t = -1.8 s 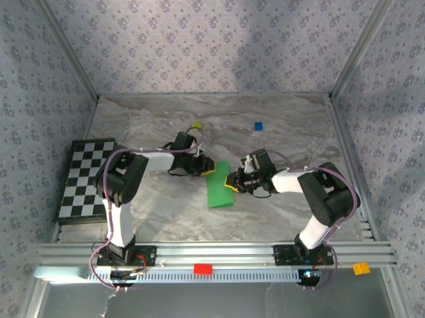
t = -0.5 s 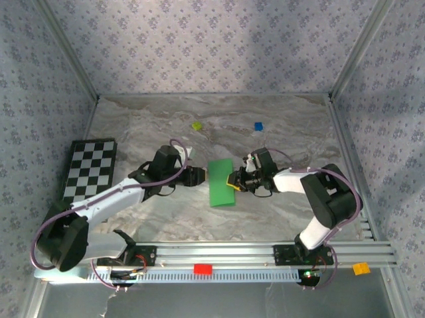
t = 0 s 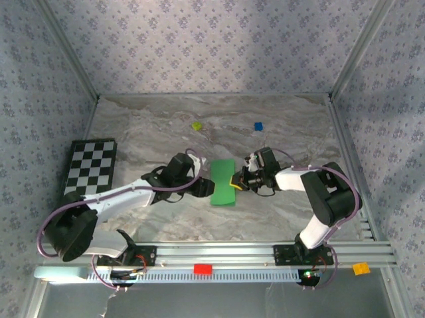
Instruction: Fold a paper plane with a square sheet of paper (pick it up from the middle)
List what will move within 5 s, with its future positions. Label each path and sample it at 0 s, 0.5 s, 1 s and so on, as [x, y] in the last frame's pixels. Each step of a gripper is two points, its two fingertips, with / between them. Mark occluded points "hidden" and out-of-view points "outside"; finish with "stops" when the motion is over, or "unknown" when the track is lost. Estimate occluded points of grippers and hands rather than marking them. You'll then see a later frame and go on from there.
robot's left gripper: [206, 185]/[214, 187] [223, 192]/[232, 200] [225, 195]/[236, 208] [226, 193]/[234, 203] [229, 197]/[231, 199] [231, 199]/[231, 199] [235, 192]/[235, 192] [228, 194]/[228, 194] stops
robot's right gripper: [230, 183]/[230, 183] [230, 183]/[231, 183] [230, 182]/[231, 183] [230, 182]/[231, 183] [230, 183]/[231, 183] [234, 181]/[239, 184] [253, 179]/[259, 184] [246, 188]/[246, 189] [234, 200]/[235, 200] [240, 198]/[240, 198] [233, 193]/[234, 194]

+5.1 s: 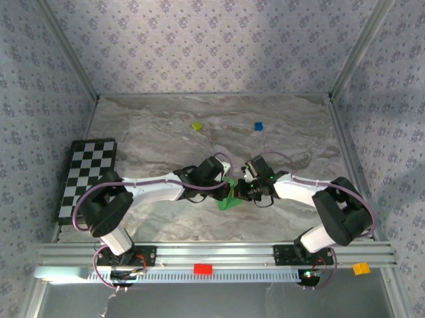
robot's left gripper: [228, 191]/[228, 191] [222, 190]/[222, 190] [221, 193]/[221, 193] [218, 191]/[218, 191] stops

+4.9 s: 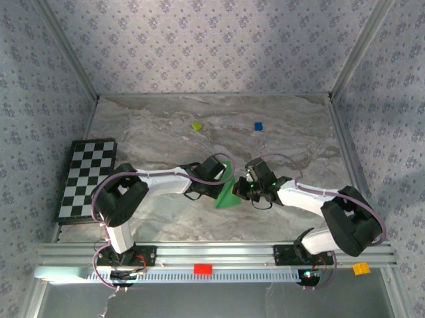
robot's left gripper: [216, 190]/[216, 190] [217, 189]/[217, 189] [217, 189]/[217, 189] [217, 189]/[217, 189] [217, 189]/[217, 189] [218, 189]/[218, 189] [218, 189]/[218, 189] [218, 189]/[218, 189] [212, 186]/[217, 188] [219, 182]/[220, 182] [226, 197]/[226, 197]
robot's right gripper: [233, 192]/[234, 192] [224, 187]/[224, 187] [224, 190]/[224, 190] [226, 187]/[226, 187] [229, 185]/[229, 185] [232, 178]/[232, 178] [238, 177]/[238, 177] [227, 185]/[227, 185] stops

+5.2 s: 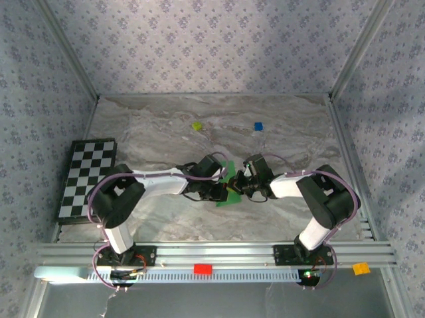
robot's left gripper: [226, 199]/[226, 199] [227, 200]/[227, 200] [225, 201]/[225, 201] [223, 202]/[224, 202] [222, 203]/[222, 203] [221, 204]/[221, 204] [219, 205]/[219, 205] [219, 202]/[219, 202] [225, 198]/[225, 198] stops

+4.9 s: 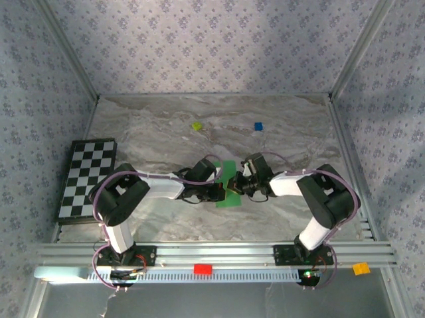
robot's right gripper: [228, 187]/[228, 187] [241, 175]/[241, 175] [229, 186]/[230, 186] [229, 185]/[229, 185] [229, 184]/[229, 184] [228, 184]/[229, 184] [229, 184]/[229, 184] [229, 184]/[229, 184] [230, 184]/[230, 184] [231, 185]/[231, 185] [226, 189]/[226, 189]

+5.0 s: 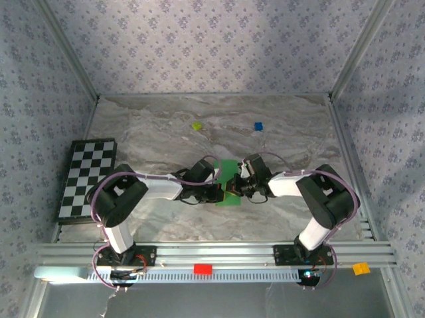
green folded paper: [226, 182] [227, 182] [227, 183] [226, 184] [225, 184] [225, 183] [225, 183] [226, 183] [229, 183] [238, 180] [246, 178]
robot's left gripper: [223, 199]/[223, 199] [223, 199]/[223, 199] [224, 181]/[226, 181] [222, 190]/[222, 190] [222, 190]/[222, 190] [222, 190]/[222, 190] [222, 190]/[222, 190] [223, 190]/[223, 190] [220, 190]/[222, 189] [205, 179]/[210, 178] [196, 175]/[200, 174]
robot's right gripper: [226, 189]/[226, 189] [240, 178]/[241, 178] [240, 190]/[245, 193] [234, 199]/[241, 203] [229, 197]/[236, 201] [226, 185]/[235, 190] [228, 181]/[235, 186] [231, 181]/[234, 183] [233, 181]/[233, 181] [244, 172]/[244, 172] [250, 176]/[250, 176]

